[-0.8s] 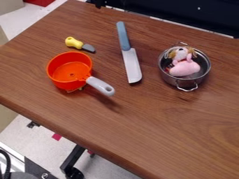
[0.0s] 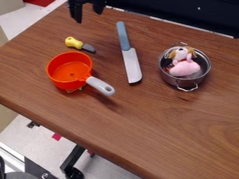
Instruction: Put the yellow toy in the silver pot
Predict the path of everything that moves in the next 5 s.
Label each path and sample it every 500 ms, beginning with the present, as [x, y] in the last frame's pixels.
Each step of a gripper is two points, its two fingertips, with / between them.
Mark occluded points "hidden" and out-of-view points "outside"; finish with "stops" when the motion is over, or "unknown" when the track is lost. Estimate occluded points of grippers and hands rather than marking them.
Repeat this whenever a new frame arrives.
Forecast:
yellow-handled toy knife: [80, 44] [80, 44] [80, 44] [80, 44] [93, 37] [109, 27] [125, 18] [148, 25] [174, 44] [183, 55] [181, 62]
black robot gripper: [79, 23]/[99, 15] [76, 31]/[94, 23] [74, 40]/[88, 32] [71, 48]/[83, 41] [85, 43]/[94, 35] [102, 33]/[110, 26] [119, 24]/[125, 16] [142, 32]/[148, 23] [168, 51]/[175, 42] [176, 62]/[184, 53] [171, 69]/[182, 58]

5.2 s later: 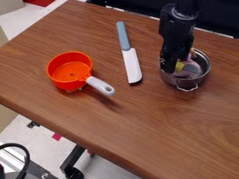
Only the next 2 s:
black robot gripper: [170, 72]/[183, 60] [162, 64]/[179, 50] [134, 52]/[153, 40] [105, 40]/[128, 29] [77, 28]/[102, 19]

